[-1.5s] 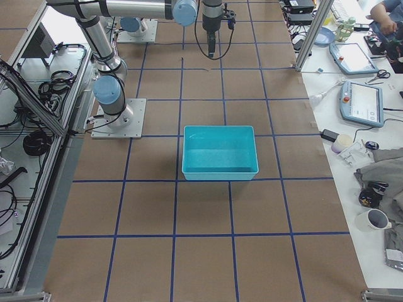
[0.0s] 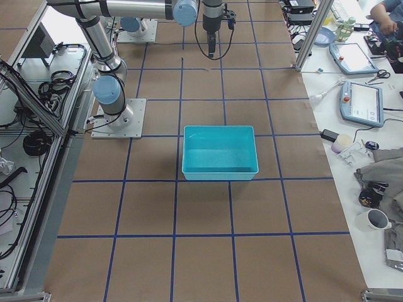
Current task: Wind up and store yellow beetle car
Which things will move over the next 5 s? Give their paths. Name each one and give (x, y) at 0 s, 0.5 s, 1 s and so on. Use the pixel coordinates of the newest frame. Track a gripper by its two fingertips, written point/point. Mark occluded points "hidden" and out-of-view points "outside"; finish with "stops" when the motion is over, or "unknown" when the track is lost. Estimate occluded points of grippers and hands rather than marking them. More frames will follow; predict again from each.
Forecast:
robot's left gripper: outside outside outside outside outside outside/(217, 5) (222, 12)/(211, 15) (221, 19)/(209, 20) (217, 26)/(206, 27) (217, 28)/(206, 28) (216, 30)/(208, 30)

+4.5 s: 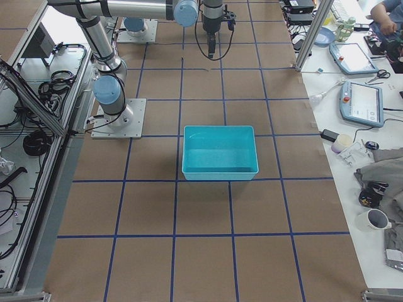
robot's left gripper: (217, 28)/(206, 28) (216, 30)/(208, 30) (217, 31)/(210, 32) (217, 31)/(210, 31) (216, 29)/(210, 30) (216, 28)/(210, 28) (215, 25)/(209, 25) (215, 23)/(208, 23) (218, 21)/(206, 21) stops

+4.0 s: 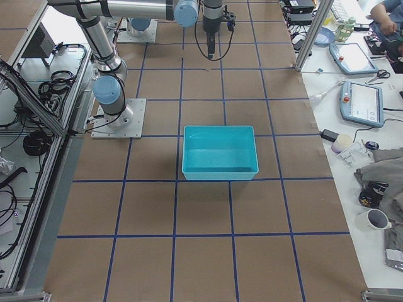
robot's left gripper: (218, 21)/(206, 21) (218, 20)/(206, 21) (219, 19)/(207, 20) (225, 15)/(213, 17) (232, 0)/(222, 5) outside outside stops
robot's right gripper: (209, 46)/(210, 58) (209, 46)/(210, 58) (209, 46)/(210, 58) (210, 47)/(211, 59) (214, 53)/(217, 65) (216, 61)/(227, 70) (217, 75)/(233, 80) (218, 86)/(234, 88) (220, 91)/(236, 92) (220, 93)/(235, 94) (221, 96)/(233, 97)

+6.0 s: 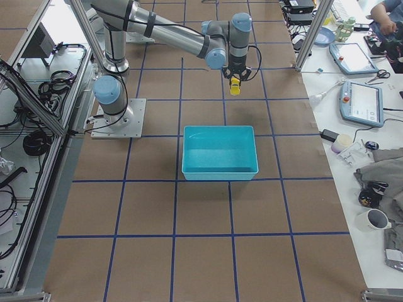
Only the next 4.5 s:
yellow beetle toy car: (235, 86) (234, 108) (230, 130) (222, 145) (217, 154) stops
robot's right gripper: (231, 84)/(240, 85) (235, 101)/(244, 103) (224, 128)/(233, 130) (214, 146)/(223, 148) (212, 151)/(221, 152) (211, 146)/(228, 148) (215, 130)/(234, 135) (218, 91)/(232, 103) (225, 62)/(230, 75) (223, 49)/(225, 60)

